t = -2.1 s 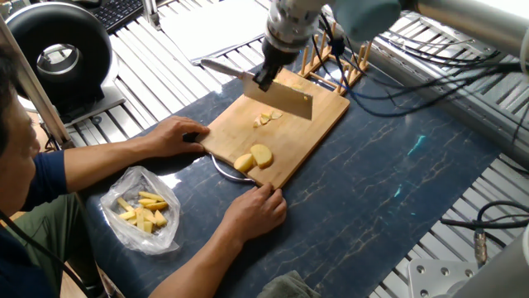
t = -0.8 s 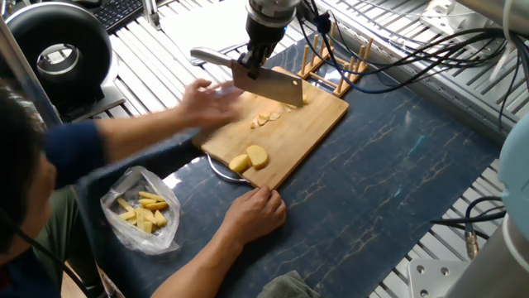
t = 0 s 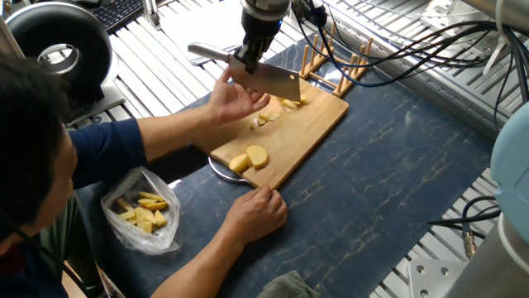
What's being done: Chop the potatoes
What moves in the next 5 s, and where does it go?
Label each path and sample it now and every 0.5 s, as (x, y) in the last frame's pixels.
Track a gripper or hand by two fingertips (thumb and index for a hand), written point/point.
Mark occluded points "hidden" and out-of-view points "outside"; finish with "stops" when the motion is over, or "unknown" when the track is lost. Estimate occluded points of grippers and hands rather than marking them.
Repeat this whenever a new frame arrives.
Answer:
steel cleaver: (252, 74) (251, 73) (250, 71) (249, 69) (247, 67) (248, 64) (249, 62) stops
skin-on potato chunk: (240, 163) (240, 163) (240, 163) (240, 163) (240, 163) (240, 163) (240, 163) (245, 149) (252, 131) (255, 124) (255, 124)
small potato bits: (265, 119) (265, 119) (265, 120) (272, 115) (284, 106) (286, 103) stops
hand on the left: (229, 69)/(247, 79) (228, 72)/(249, 83) (234, 82)/(252, 86) (256, 108)/(266, 102) (266, 128)/(278, 116) (253, 149)/(264, 138) (239, 170)/(250, 161) (243, 154)/(254, 144) (248, 135)/(258, 123) (241, 138)/(254, 118) (235, 150)/(246, 130)
gripper: (249, 72)/(249, 72) (248, 71)/(249, 70) (248, 69)/(248, 69) (247, 67)/(247, 67) (244, 66)/(244, 66) (245, 62)/(246, 62) (245, 60)/(246, 60) stops

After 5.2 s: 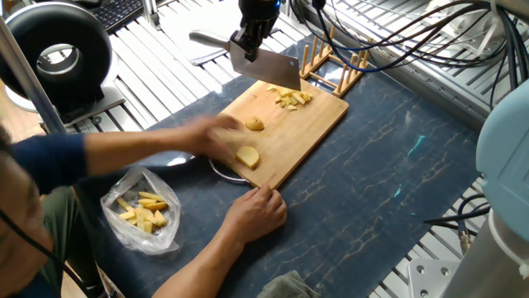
steel cleaver: (252, 62) (251, 63) (250, 69) (248, 77) (247, 85) (250, 92) (251, 97) (250, 101) (249, 102) (252, 101) (254, 101)
hand on the left: (232, 155)/(243, 135) (212, 151)/(219, 133) (203, 149)/(207, 132) stops
gripper: (249, 59)/(249, 59) (248, 61)/(248, 61) (246, 66)/(247, 66) (244, 76)/(245, 76) (242, 85)/(242, 85) (248, 91)/(248, 91) (250, 96)/(250, 96) (246, 100)/(246, 100) (247, 100)/(247, 100) (250, 99)/(250, 99) (252, 100)/(252, 100)

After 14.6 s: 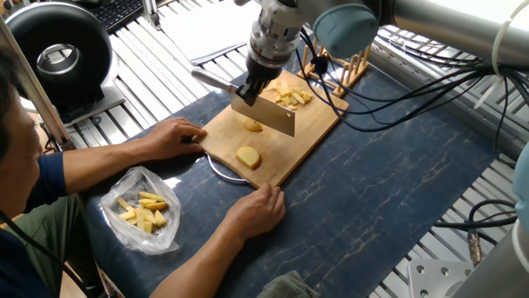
steel cleaver: (250, 105) (250, 107) (249, 107) (249, 108) (252, 105) (258, 102) (259, 101) (261, 100) (262, 104) stops
gripper: (249, 103)/(249, 103) (249, 104)/(249, 104) (250, 105)/(250, 105) (251, 105)/(251, 105) (250, 104)/(250, 104) (256, 99)/(257, 99) (258, 96)/(258, 95) (260, 99)/(260, 98) (262, 103)/(262, 102) stops

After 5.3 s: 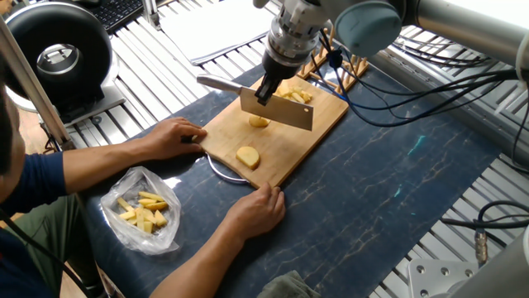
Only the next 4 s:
steel cleaver: (263, 103) (264, 103) (264, 104) (263, 105) (263, 105) (260, 107) (260, 105) (268, 93) (265, 99)
gripper: (262, 103)/(262, 103) (262, 102)/(262, 102) (262, 103)/(263, 103) (262, 104)/(262, 103) (262, 105)/(262, 105) (260, 107)/(260, 106) (262, 103)/(262, 102) (267, 92)/(267, 91) (264, 97)/(264, 97)

